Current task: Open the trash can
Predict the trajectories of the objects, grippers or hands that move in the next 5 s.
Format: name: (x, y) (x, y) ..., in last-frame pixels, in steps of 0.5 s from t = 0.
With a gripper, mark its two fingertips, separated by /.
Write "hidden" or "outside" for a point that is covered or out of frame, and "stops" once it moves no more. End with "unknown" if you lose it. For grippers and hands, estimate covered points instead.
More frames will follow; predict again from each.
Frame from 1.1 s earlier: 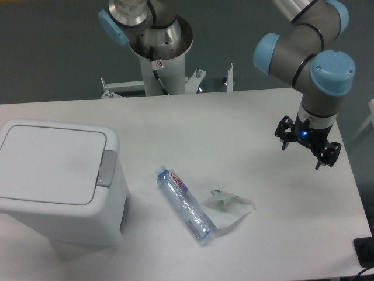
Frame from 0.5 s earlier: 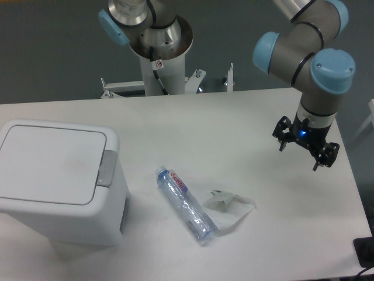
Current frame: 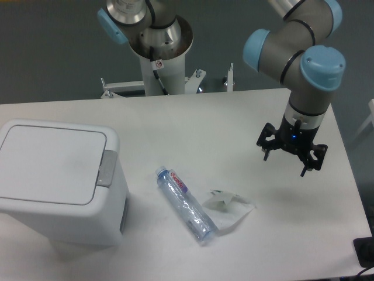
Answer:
gripper: (300, 174)/(266, 159) (284, 186)/(247, 174) (256, 194)/(217, 183) (212, 200)/(169, 187) (165, 182)/(123, 167) (157, 190)/(114, 174) (153, 190)/(112, 175) (155, 190)/(114, 175) (153, 191)/(111, 175) (158, 193)/(114, 176) (248, 197)/(207, 187)

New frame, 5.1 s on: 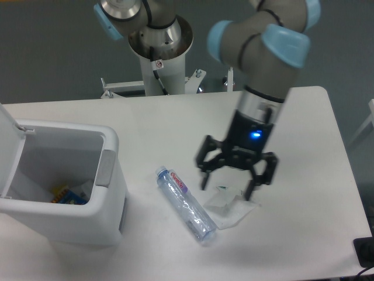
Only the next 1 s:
gripper: (255, 196)/(215, 187) (302, 196)/(264, 187) (308, 182)/(271, 172)

